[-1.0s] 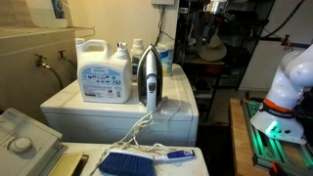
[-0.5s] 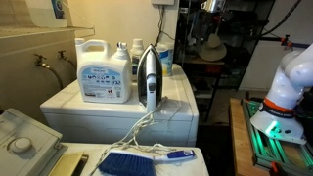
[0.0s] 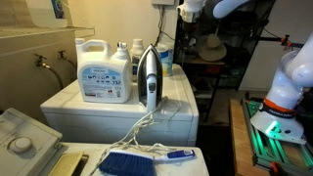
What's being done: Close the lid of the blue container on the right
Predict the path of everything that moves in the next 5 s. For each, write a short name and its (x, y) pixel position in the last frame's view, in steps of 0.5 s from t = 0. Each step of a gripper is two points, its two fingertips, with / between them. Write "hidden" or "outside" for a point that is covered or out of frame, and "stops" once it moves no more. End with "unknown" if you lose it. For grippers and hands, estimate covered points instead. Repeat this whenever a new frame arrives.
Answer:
white canister lid: (162, 47) (162, 47) (162, 47) (162, 45) (163, 41) (164, 38) (165, 40) (166, 43) (168, 45) stops
gripper: (189, 40)/(186, 49) (176, 41)/(174, 54) (165, 44)/(164, 57) (161, 39)/(160, 51) (165, 30)/(162, 41) (173, 26)/(168, 34) (176, 35)/(171, 41) (175, 40)/(170, 44) (177, 43)/(171, 46) (177, 43)/(171, 46) (176, 38)/(170, 41)

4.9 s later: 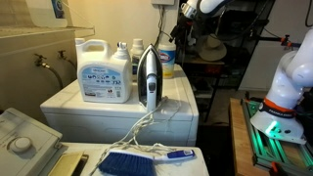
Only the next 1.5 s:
gripper: (176, 40)/(170, 42) (177, 36)/(170, 38) (182, 26)/(175, 26) (186, 20)/(178, 19)

